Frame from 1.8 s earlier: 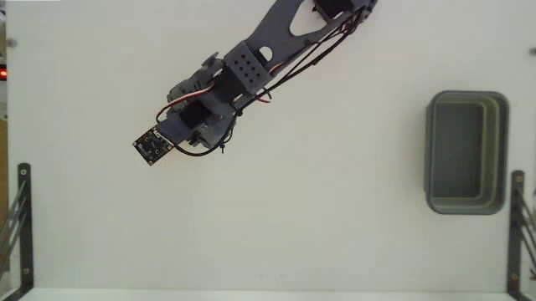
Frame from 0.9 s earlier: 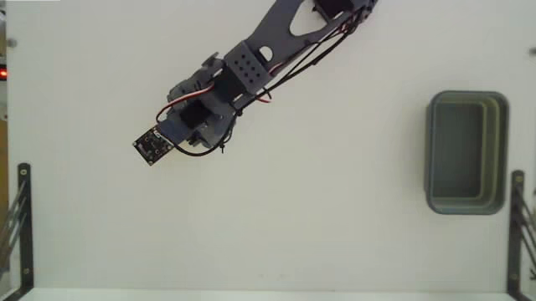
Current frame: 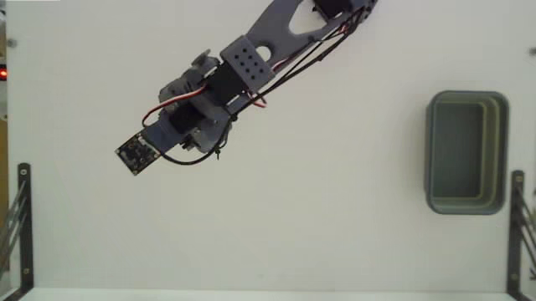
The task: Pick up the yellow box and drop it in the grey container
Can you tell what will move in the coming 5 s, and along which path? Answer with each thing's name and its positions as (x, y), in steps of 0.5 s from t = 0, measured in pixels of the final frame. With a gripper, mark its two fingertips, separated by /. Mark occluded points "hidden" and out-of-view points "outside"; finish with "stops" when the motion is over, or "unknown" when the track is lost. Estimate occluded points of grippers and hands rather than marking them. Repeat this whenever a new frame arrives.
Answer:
yellow box: hidden hidden hidden hidden (294, 196) (375, 205) (435, 189) (468, 174) (474, 171) stops
gripper: (176, 145)/(187, 137) (171, 146)/(183, 138) (175, 149)/(187, 141) (221, 184)/(231, 173) (301, 218)/(305, 204) (389, 221)/(388, 206) (463, 193)/(456, 179) (497, 170)/(488, 158) (502, 168)/(493, 156) stops

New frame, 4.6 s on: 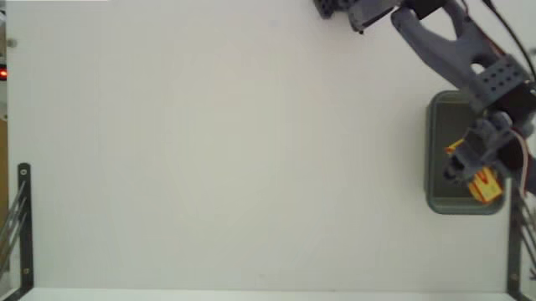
yellow box: (474, 171) (474, 171) (474, 171) (474, 171) (474, 171) (474, 171) (469, 166) (464, 161) (459, 155) stops
gripper: (503, 168)/(493, 156) (503, 168)/(493, 156) (503, 168)/(493, 156) (503, 168)/(493, 156) (503, 168)/(493, 156) (503, 168)/(493, 156) (503, 168)/(493, 156) (502, 167)/(478, 137) (506, 165)/(454, 100) stops

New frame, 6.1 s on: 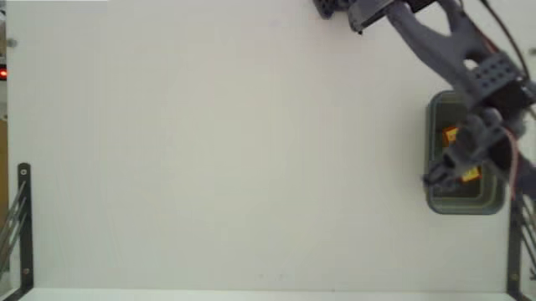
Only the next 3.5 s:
gripper: (499, 164)/(449, 99) (467, 165)/(427, 95) (431, 158)/(404, 85) (397, 146)/(383, 73) (374, 134)/(370, 64) (368, 128)/(366, 59) stops

